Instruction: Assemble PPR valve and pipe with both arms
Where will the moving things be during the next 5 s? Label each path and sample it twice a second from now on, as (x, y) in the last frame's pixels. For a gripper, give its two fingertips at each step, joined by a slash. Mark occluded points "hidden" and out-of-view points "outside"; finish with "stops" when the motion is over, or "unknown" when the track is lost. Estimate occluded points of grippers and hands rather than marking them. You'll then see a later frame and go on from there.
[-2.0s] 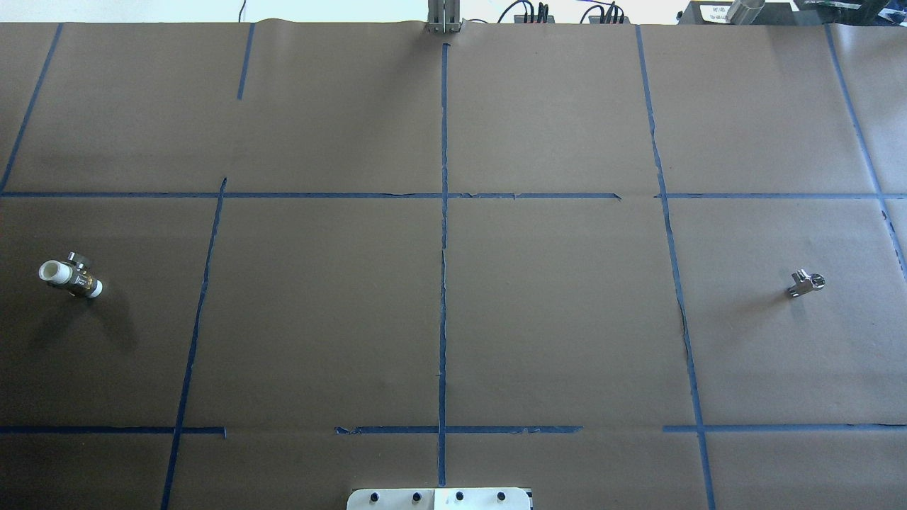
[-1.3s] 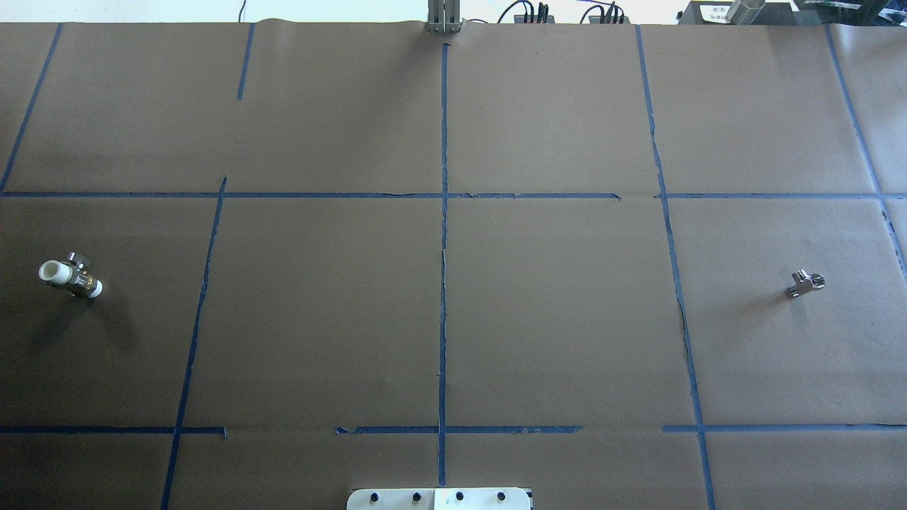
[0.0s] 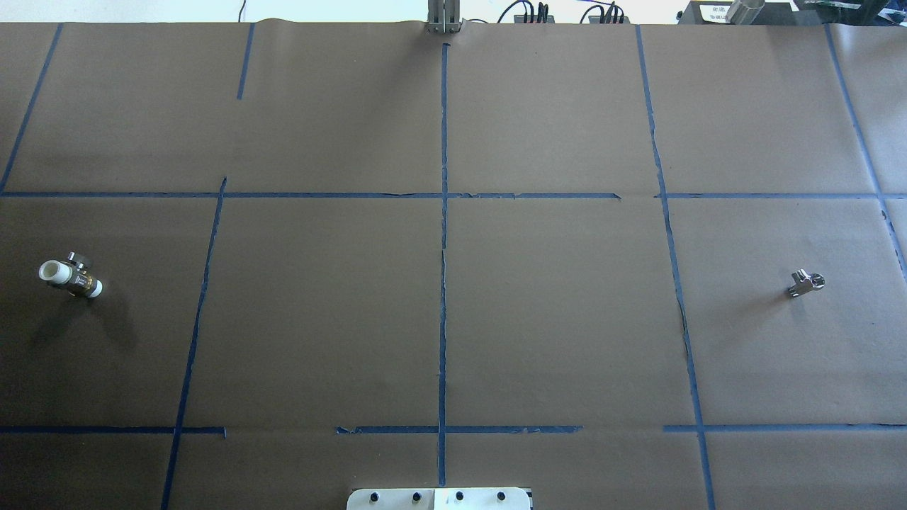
white PPR valve: (71, 278) (71, 278) (71, 278) (71, 278) (71, 278) (71, 278) (79, 272) (133, 237) (244, 224) (346, 241) (438, 265)
robot's left gripper: outside outside/(5, 228) (2, 248)/(55, 253) (26, 266)/(80, 271) (33, 275)/(86, 281) (51, 282)/(83, 286) (61, 276)/(85, 279) (114, 244)/(138, 247) (229, 220)/(254, 225) (361, 244)/(388, 248) (424, 268)/(450, 271)

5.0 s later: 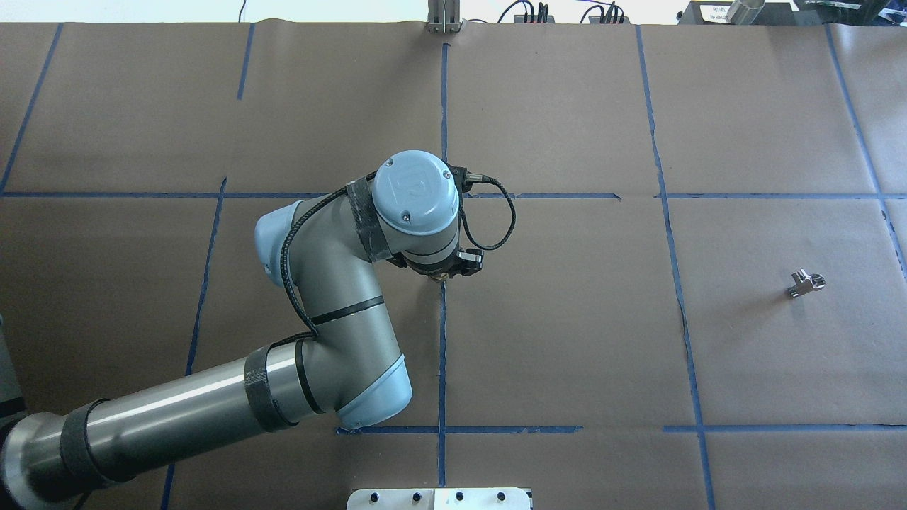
robot's left gripper: (424, 268)/(450, 271) (426, 275)/(453, 279) (410, 268)/(464, 275) (360, 231)/(418, 240) (170, 171)/(225, 191) outside outside outside stops
robot's right gripper: outside outside outside outside outside outside (876, 222)/outside (823, 259)/(874, 252) (790, 284)/(836, 272) (784, 290)/(821, 277) (788, 292)/(824, 279)

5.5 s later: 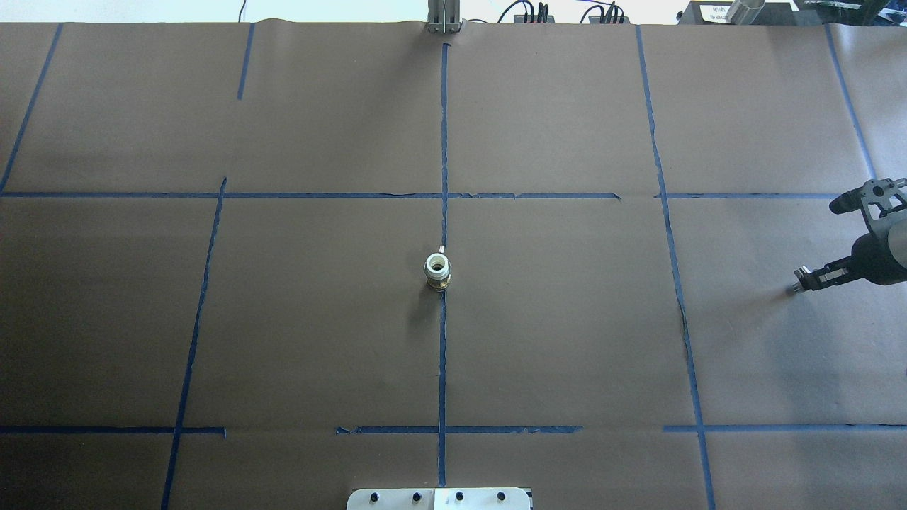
small chrome pipe fitting: (805, 282) (789, 254) (700, 206) (616, 194) (574, 201) hidden hidden (435, 256) stops
robot's right gripper: (799, 283)/(812, 279) (783, 254)/(796, 249) (695, 202)/(709, 197) (600, 195)/(615, 190) (498, 233)/(514, 225) (432, 247)/(448, 239) (420, 244)/(436, 236) (425, 256)/(441, 247) (424, 266)/(440, 258) (425, 262)/(440, 253) (427, 257)/(442, 248)

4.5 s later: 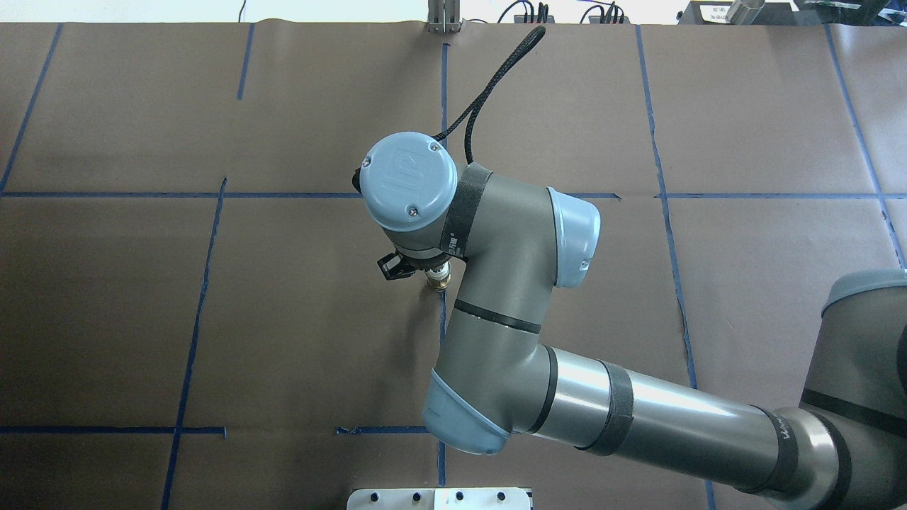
robot's right gripper: (425, 262)/(440, 253) (427, 257)/(442, 248) (426, 259)/(441, 250) (428, 263)/(443, 254) (427, 267)/(442, 258) (429, 270)/(444, 261) (429, 270)/(444, 261) (429, 270)/(443, 261) (426, 270)/(442, 261) (422, 272)/(445, 258) (408, 274)/(456, 246)

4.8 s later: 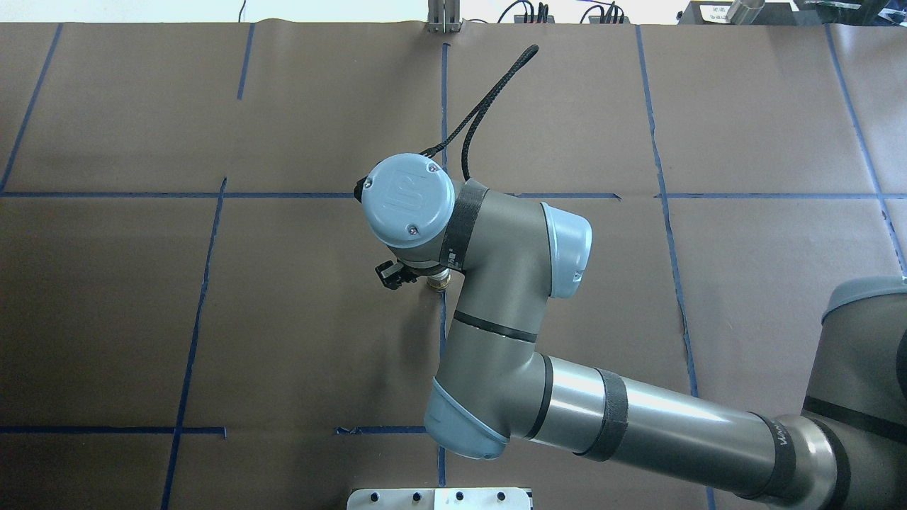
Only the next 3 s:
robot's right gripper: (414, 275)/(450, 253) (421, 240)/(473, 213) (537, 150)/(587, 125) (708, 104)/(753, 83) (887, 164)/outside outside outside

